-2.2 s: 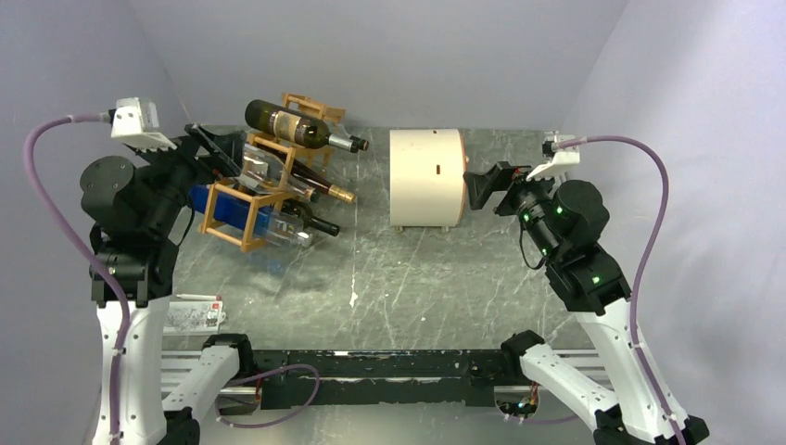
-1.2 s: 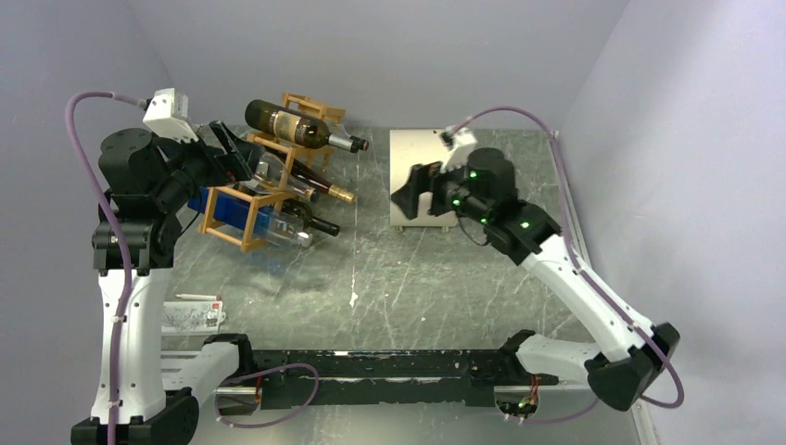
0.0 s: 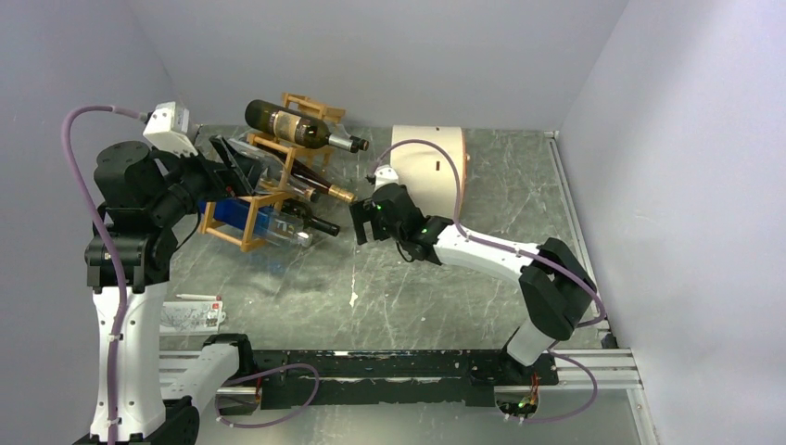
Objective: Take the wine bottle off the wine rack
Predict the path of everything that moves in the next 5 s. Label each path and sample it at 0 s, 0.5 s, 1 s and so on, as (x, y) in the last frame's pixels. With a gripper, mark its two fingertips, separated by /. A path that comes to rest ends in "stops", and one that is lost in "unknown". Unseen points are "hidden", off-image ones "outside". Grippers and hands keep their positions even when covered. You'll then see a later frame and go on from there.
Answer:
cream cylindrical box: (430, 173) (432, 154) (440, 146) stops
robot's left gripper: (227, 166)/(264, 163) (231, 173)/(267, 170) (231, 194)/(267, 189) (224, 224)/(249, 211) (233, 205)/(253, 188) (228, 195)/(257, 176) (230, 194)/(265, 183) (232, 200)/(266, 193) (235, 209)/(269, 202) (230, 215)/(265, 207) (224, 215)/(260, 207)
robot's right gripper: (357, 226)/(388, 214) (395, 201)/(427, 197) (404, 190)/(436, 187) (360, 192)/(390, 185) (364, 211)/(392, 203) (345, 206)/(367, 200) (305, 197)/(324, 195) (292, 197)/(308, 197) (284, 197)/(299, 197) (277, 196)/(289, 196) (276, 201)/(287, 201)

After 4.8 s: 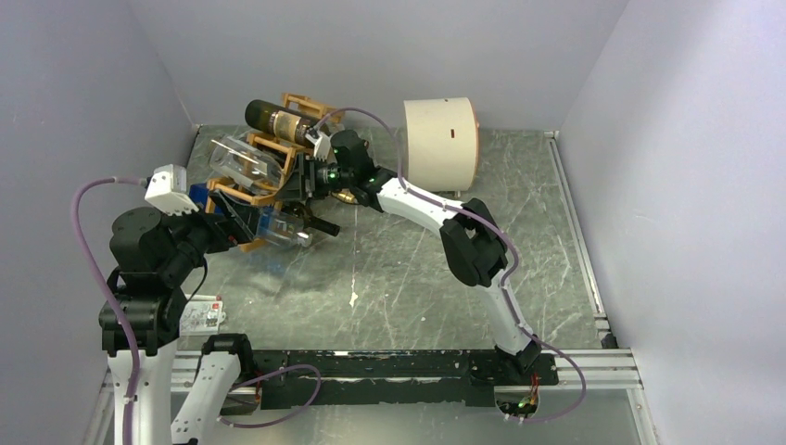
clear glass bottle: (253, 167) (253, 167) (257, 169) (262, 170) (267, 172) (271, 173) (278, 178) (293, 182) (298, 184) (301, 185) (317, 191)
robot's left gripper: (225, 215)/(260, 207) (224, 215)/(260, 207) (223, 214)/(259, 205) (215, 205)/(253, 197) (223, 208)/(259, 198) (224, 207)/(260, 198) (224, 207)/(260, 198) (224, 207)/(260, 197) (240, 182)/(271, 170) (254, 165)/(279, 155) (264, 161)/(287, 157)
robot's right gripper: (275, 199)/(287, 199) (276, 203)/(282, 202) (280, 199)/(285, 201) (286, 195)/(290, 198) (292, 198)/(296, 202) (297, 198)/(300, 203) (305, 202)/(308, 207) (319, 203)/(321, 208) (324, 202)/(326, 209) (325, 204)/(327, 210) (333, 203)/(335, 209)

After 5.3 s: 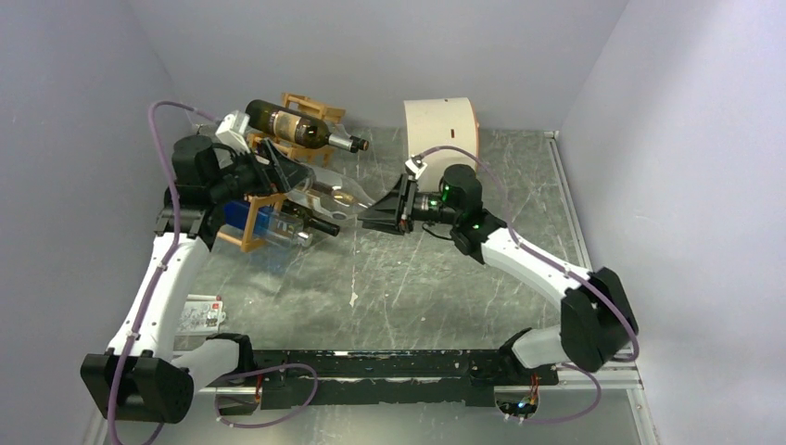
clear glass bottle: (333, 195) (371, 231) (408, 255) (428, 257) (425, 256) (424, 256) (424, 256) (424, 255) (466, 230) (525, 217) (543, 217)
robot's left gripper: (292, 175)/(314, 173) (336, 214)/(361, 213) (369, 254)/(394, 256) (354, 234)/(382, 241) (345, 234)/(374, 241) (326, 229)/(357, 236) (318, 223)/(350, 229) (306, 219)/(338, 222) (306, 216)/(339, 220) (301, 207)/(336, 215) (290, 207)/(326, 216)
robot's right gripper: (357, 216)/(360, 221) (391, 250)/(397, 256) (423, 267)/(434, 270) (436, 256)/(448, 256) (426, 253)/(437, 251) (413, 262)/(433, 257) (402, 228)/(433, 221) (413, 225)/(426, 223) (445, 205)/(458, 205) (547, 182)/(558, 189) (560, 185)/(570, 192)

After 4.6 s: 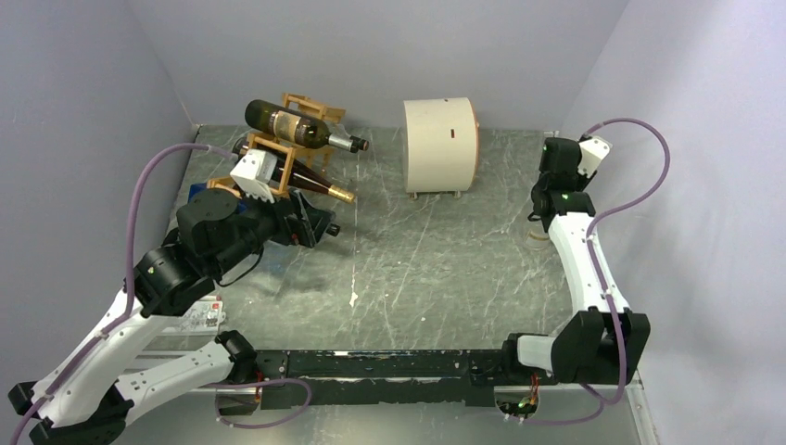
robot's left gripper: (298, 203)/(333, 213) (289, 208)/(325, 216) (296, 205)/(332, 212) (298, 204)/(333, 208) (286, 206)/(322, 206) (286, 206)/(322, 207) (279, 207)/(315, 207) (277, 208)/(313, 209) (276, 208)/(311, 209) (285, 207)/(320, 208) (286, 208)/(321, 209)
robot's right gripper: (559, 184)/(570, 191) (560, 186)/(570, 193) (548, 147)/(578, 168) (420, 160)/(451, 162) (339, 183)/(366, 175) (333, 152)/(357, 129) (339, 155)/(352, 135) (331, 155)/(336, 145) (330, 156)/(336, 148) (326, 161)/(332, 156) (335, 161)/(339, 157)

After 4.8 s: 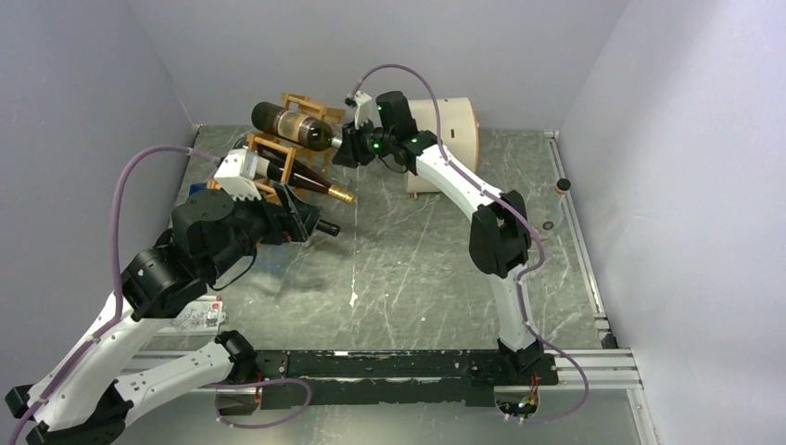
dark green wine bottle: (302, 129) (297, 128) (293, 126) (288, 124) (289, 121) (298, 122) (332, 104) (387, 150) (420, 220) (419, 237) (414, 247)
robot's left gripper: (286, 208)/(321, 209) (286, 208)/(321, 209) (281, 207)/(316, 208) (278, 207)/(313, 208) (276, 207)/(311, 208) (275, 208)/(310, 209) (274, 208)/(309, 208) (297, 202)/(329, 211) (368, 219)/(383, 258) (413, 231)/(410, 272) (424, 233)/(420, 266)
robot's right gripper: (332, 162)/(338, 158) (325, 174)/(343, 153) (333, 162)/(353, 134) (320, 161)/(332, 137) (326, 149)/(331, 140) (323, 164)/(331, 158) (348, 145)/(354, 146) (402, 197)/(409, 196) (439, 260)/(448, 259) (438, 278)/(446, 277) (436, 283)/(444, 281)

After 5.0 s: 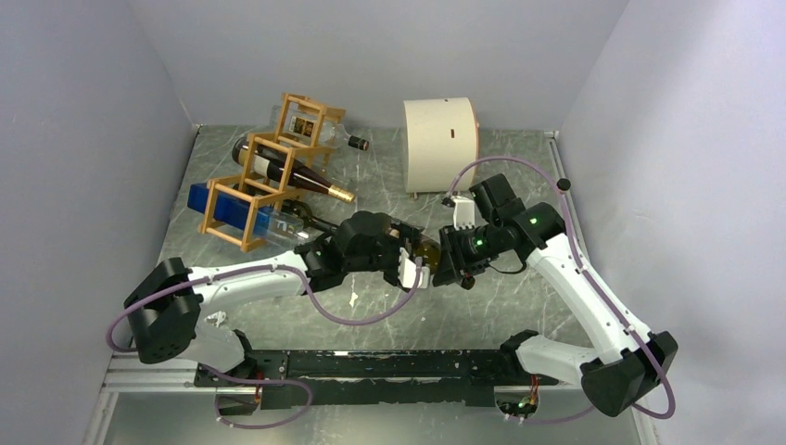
dark green wine bottle: (415, 247) (403, 250) (394, 252) (391, 255) (418, 256) (488, 252) (538, 247) (554, 244) stops
robot's left gripper: (424, 232)/(420, 267) (410, 234)/(414, 266) (392, 234)/(410, 260) (391, 238)/(411, 260) (389, 237)/(414, 262) (380, 229)/(406, 254) (357, 212)/(387, 236) (344, 208)/(376, 232) stops
robot's right gripper: (436, 283)/(444, 281) (427, 263)/(456, 255) (419, 228)/(447, 221) (405, 211)/(417, 208) (420, 213)/(427, 212) (512, 218)/(522, 223) (554, 212)/(563, 219) (580, 217)/(588, 226) (569, 211)/(588, 234) (567, 198)/(597, 229) (527, 165)/(572, 174)

